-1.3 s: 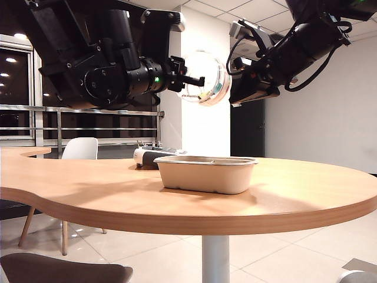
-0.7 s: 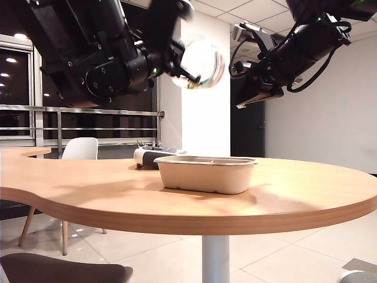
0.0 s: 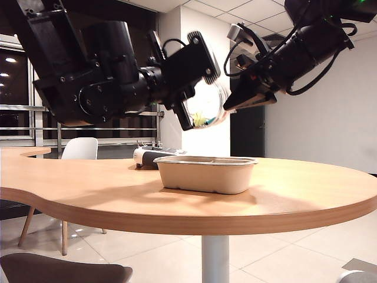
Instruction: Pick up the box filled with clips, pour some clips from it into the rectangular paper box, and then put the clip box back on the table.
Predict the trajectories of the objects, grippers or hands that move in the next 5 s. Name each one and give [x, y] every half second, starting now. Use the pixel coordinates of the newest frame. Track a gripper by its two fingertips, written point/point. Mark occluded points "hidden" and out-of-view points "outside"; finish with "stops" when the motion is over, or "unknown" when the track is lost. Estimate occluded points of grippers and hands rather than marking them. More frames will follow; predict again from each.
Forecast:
clear plastic clip jar: [204, 102] [205, 94] [185, 107] [157, 100] [116, 129] [118, 169] stops
yellow binder clip: [198, 119] [193, 150] hidden hidden hidden hidden hidden hidden hidden hidden hidden
robot's left gripper: [203, 72]/[204, 74] [205, 66]/[205, 67] [180, 80]/[180, 81] [146, 87]/[147, 87] [98, 127]/[99, 127] [95, 156]/[110, 159] [102, 119]/[103, 119] [83, 14]/[84, 13] [26, 26]/[28, 26] [17, 44]/[19, 44] outside
robot's right gripper: [222, 107]/[222, 107] [239, 121]/[239, 121] [246, 110]/[246, 110] [243, 101]/[243, 101] [241, 90]/[241, 90] [242, 90]/[242, 90] [255, 45]/[255, 45] outside [359, 42]/[359, 42] [363, 58]/[363, 58] [363, 59]/[363, 59]

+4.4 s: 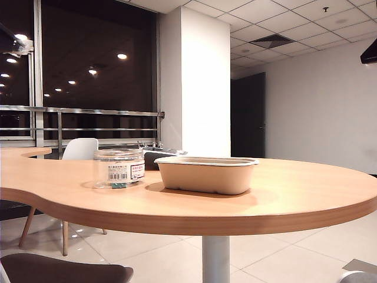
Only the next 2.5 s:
robot's left gripper: [19, 45]/[20, 45] outside outside stops
robot's right gripper: [363, 58]/[363, 58] [363, 59]/[363, 59] [363, 58]/[363, 58] [363, 58]/[363, 58] outside outside

